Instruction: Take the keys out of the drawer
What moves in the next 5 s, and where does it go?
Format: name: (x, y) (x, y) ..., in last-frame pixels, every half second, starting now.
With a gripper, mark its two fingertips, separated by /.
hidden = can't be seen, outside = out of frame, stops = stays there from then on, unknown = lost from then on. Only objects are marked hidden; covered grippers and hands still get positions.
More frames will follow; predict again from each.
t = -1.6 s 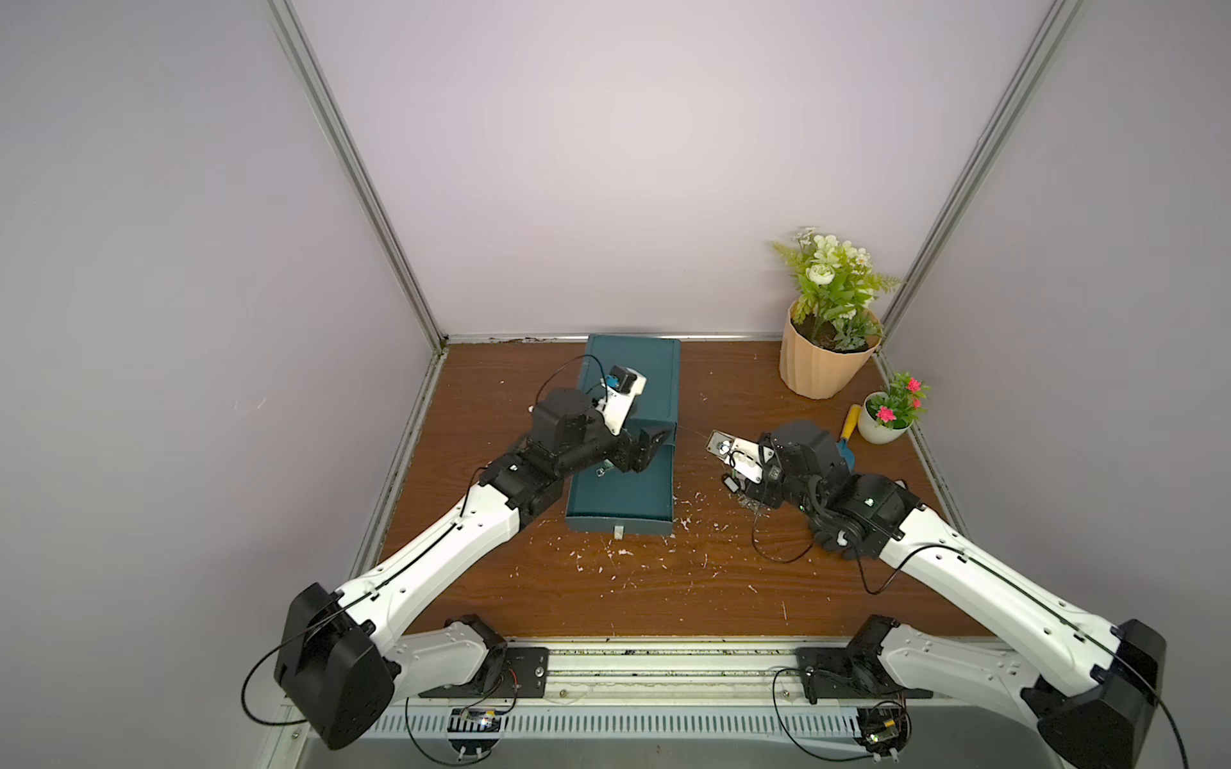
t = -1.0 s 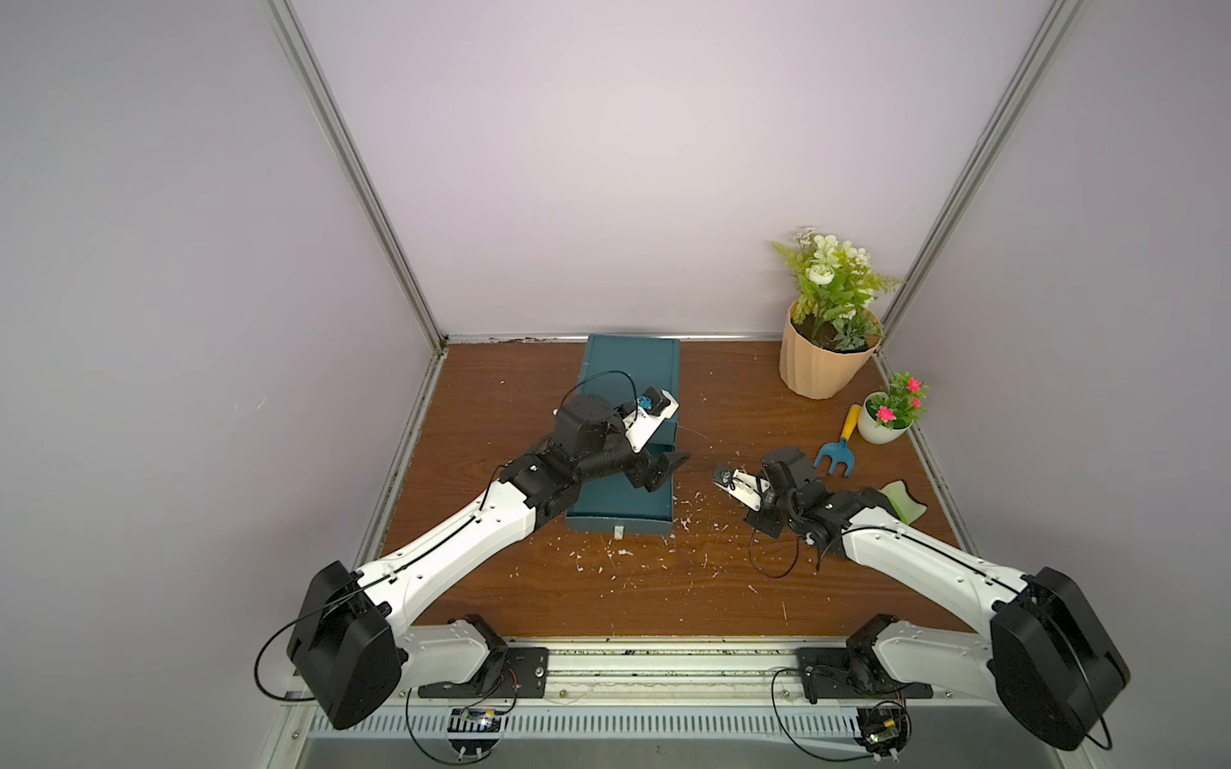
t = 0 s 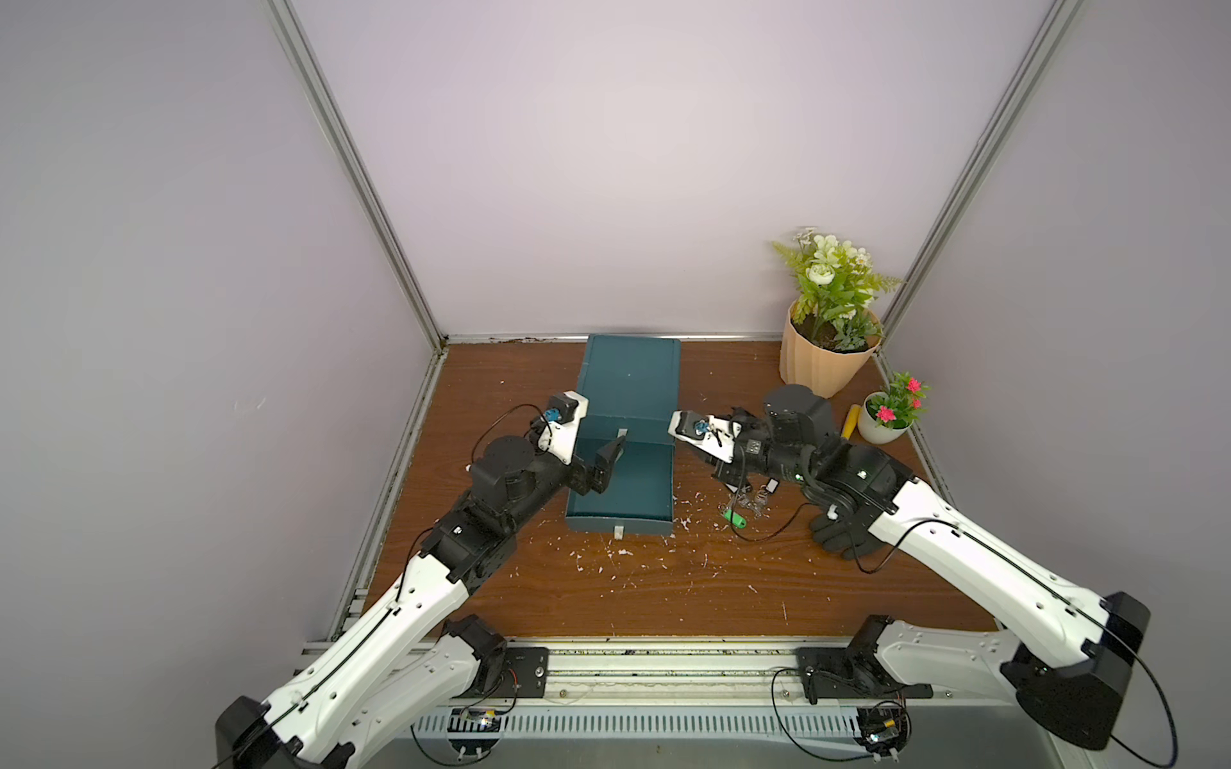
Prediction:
left gripper: (625, 436)/(615, 461) (584, 452)/(585, 483) (566, 465)/(570, 499) (578, 476)/(575, 510) (581, 488)/(573, 523) (577, 493)/(568, 528) stops
right gripper: (708, 461)/(716, 477) (659, 476)/(666, 489) (619, 480)/(627, 491) (596, 470)/(607, 483) (585, 468)/(597, 484) (587, 474)/(598, 488) (592, 478)/(601, 491) (597, 482)/(605, 493) stops

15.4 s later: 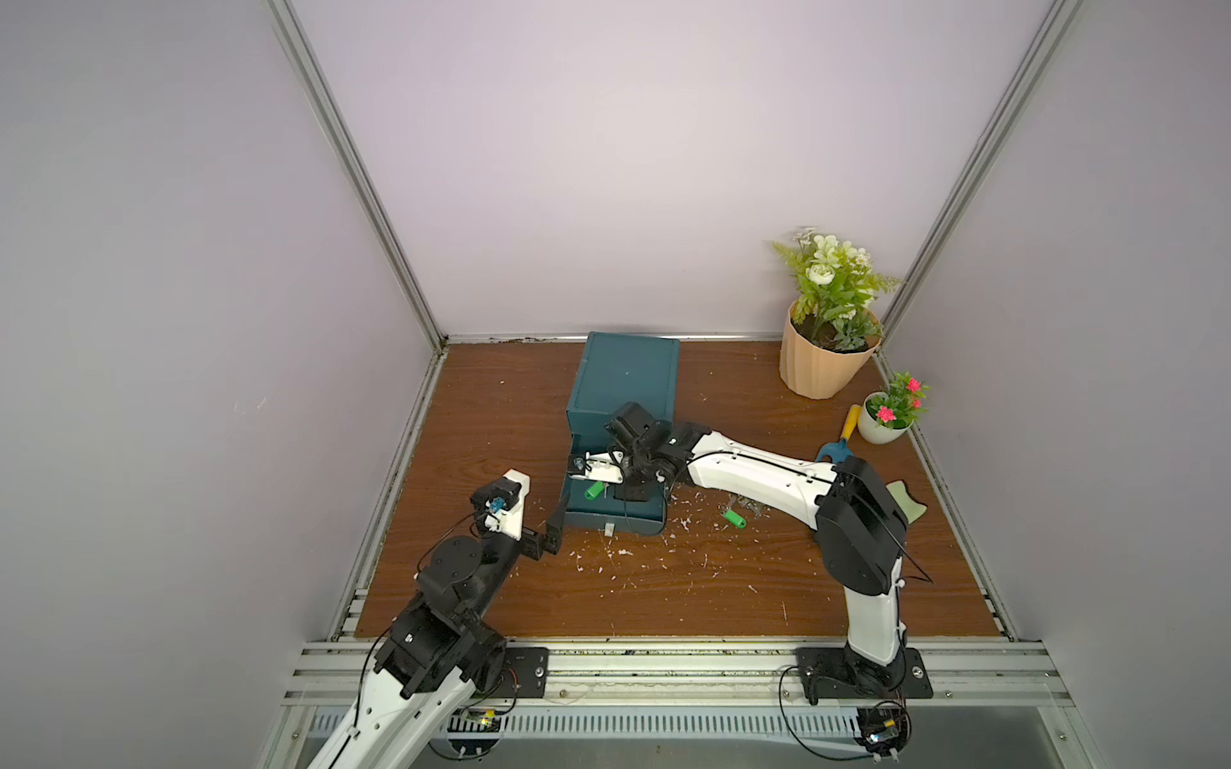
teal drawer with pull tab: (615, 484) (615, 484) (615, 484) (615, 484) (615, 484) (615, 484) (614, 484) (616, 469) (619, 455) stops
keys with green tag: (596, 488) hidden hidden (723, 521) stops
left gripper: (569, 492)/(562, 527) (600, 502)/(586, 525) (605, 499)/(591, 519) (602, 492)/(589, 513) (603, 500)/(591, 520) (614, 520)/(603, 536) (621, 530)/(612, 541) (622, 503)/(616, 512) (629, 470)/(622, 477) (629, 454)/(622, 462) (603, 436)/(604, 461)
right gripper: (610, 486)/(614, 492) (654, 488)/(657, 492) (700, 510)/(704, 515) (714, 508)/(723, 519) (672, 431)/(686, 449) (638, 385)/(654, 404) (636, 387)/(651, 406) (639, 384)/(654, 403) (644, 380)/(659, 399) stops

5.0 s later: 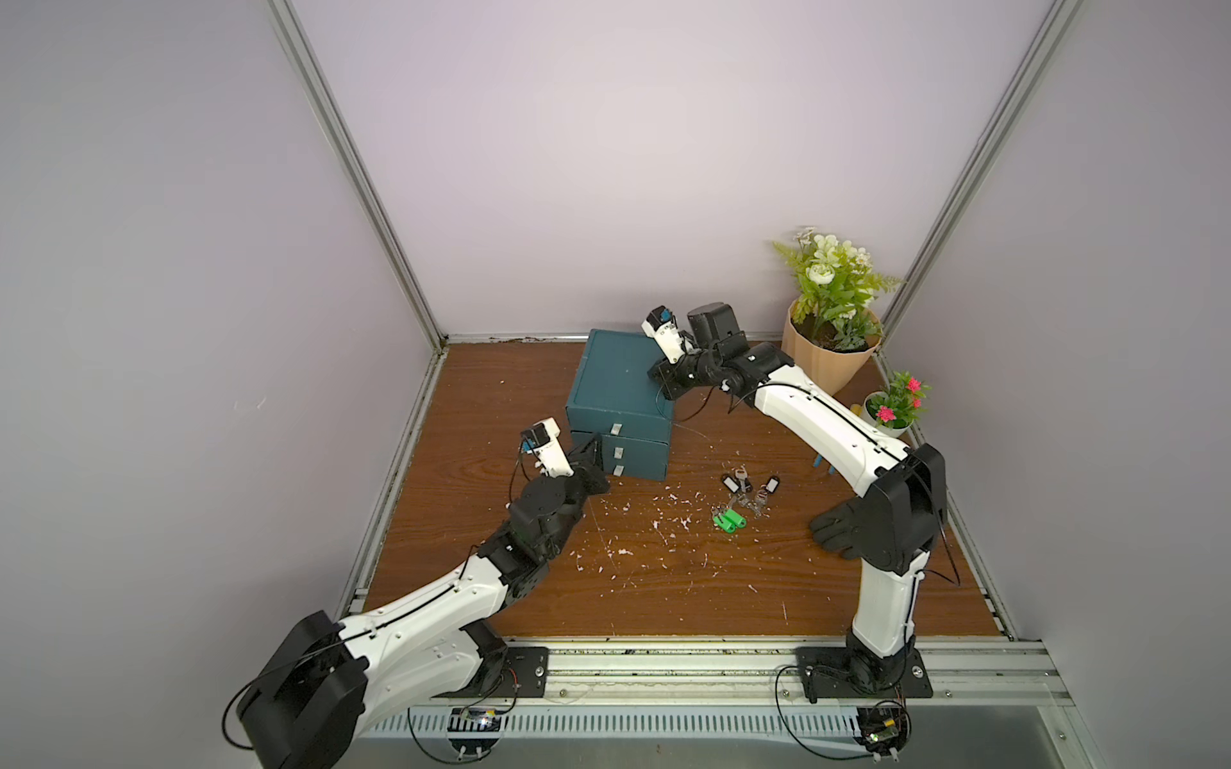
teal drawer with pull tab: (619, 467) (619, 467) (619, 467) (619, 467) (619, 467) (617, 472) (615, 480) (610, 491) (608, 497) stops
keys with blue tag: hidden hidden hidden hidden hidden hidden (622, 468) (615, 487) (613, 498) stops
left gripper: (600, 434)/(602, 461) (600, 467)/(606, 484) (612, 470)/(616, 483) (617, 474)/(621, 481) (617, 470)/(621, 475) (612, 479)/(616, 484) (604, 498)/(608, 501) (595, 518)/(599, 522) (592, 531)/(596, 535) (592, 537)/(596, 542) (579, 492)/(584, 504)
right gripper: (650, 379)/(665, 398) (654, 384)/(669, 404) (654, 386)/(671, 405) (658, 386)/(676, 407) (660, 386)/(679, 409) (658, 383)/(677, 405) (655, 378)/(673, 399) (651, 376)/(668, 395) (649, 375)/(666, 394) (647, 374)/(664, 393) (633, 355)/(654, 378)

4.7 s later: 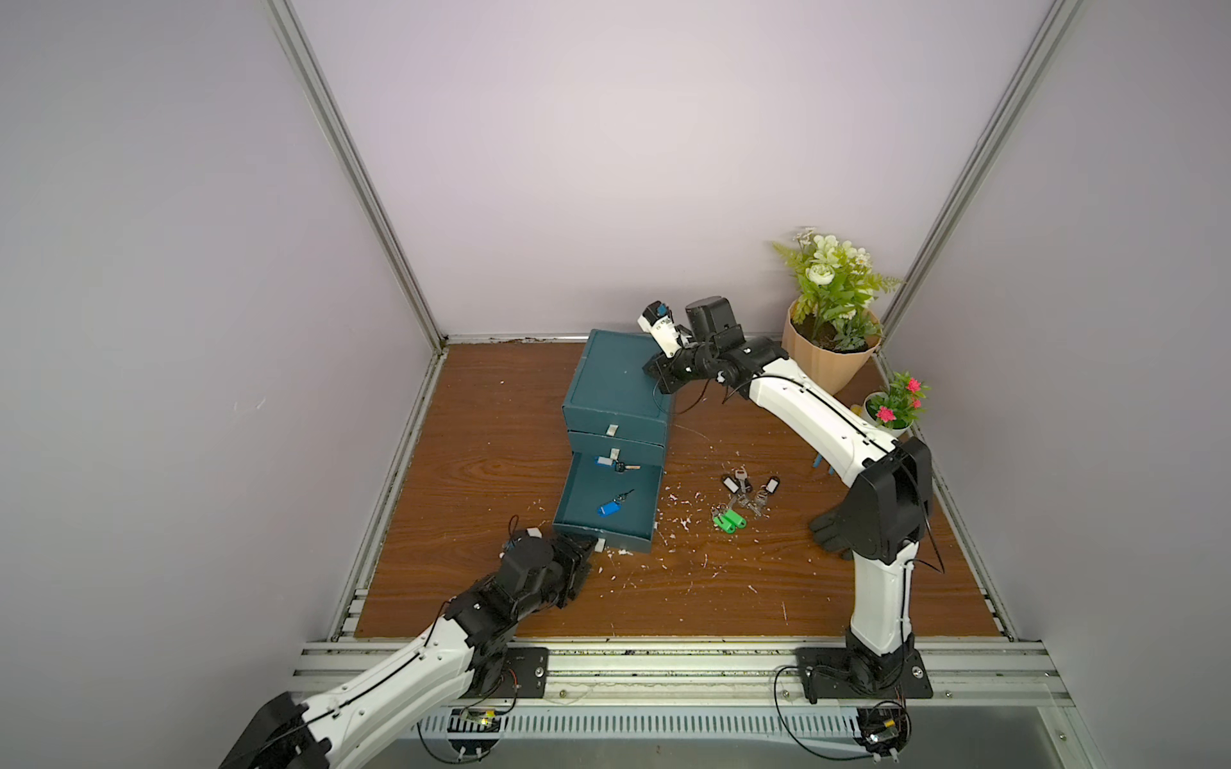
left gripper: (592, 538)/(596, 544) (572, 470)/(578, 484) (550, 420)/(560, 444) (536, 429)/(547, 459) (530, 446)/(542, 477) stops
right gripper: (646, 373)/(664, 392) (627, 346)/(649, 372) (608, 414)/(629, 441) (601, 490)/(618, 511) (599, 504)/(613, 519) (602, 507)/(614, 519) (608, 505)/(619, 518) (621, 501)/(635, 517) (610, 512)/(624, 527) (609, 512)/(618, 522) (614, 509)/(619, 515)

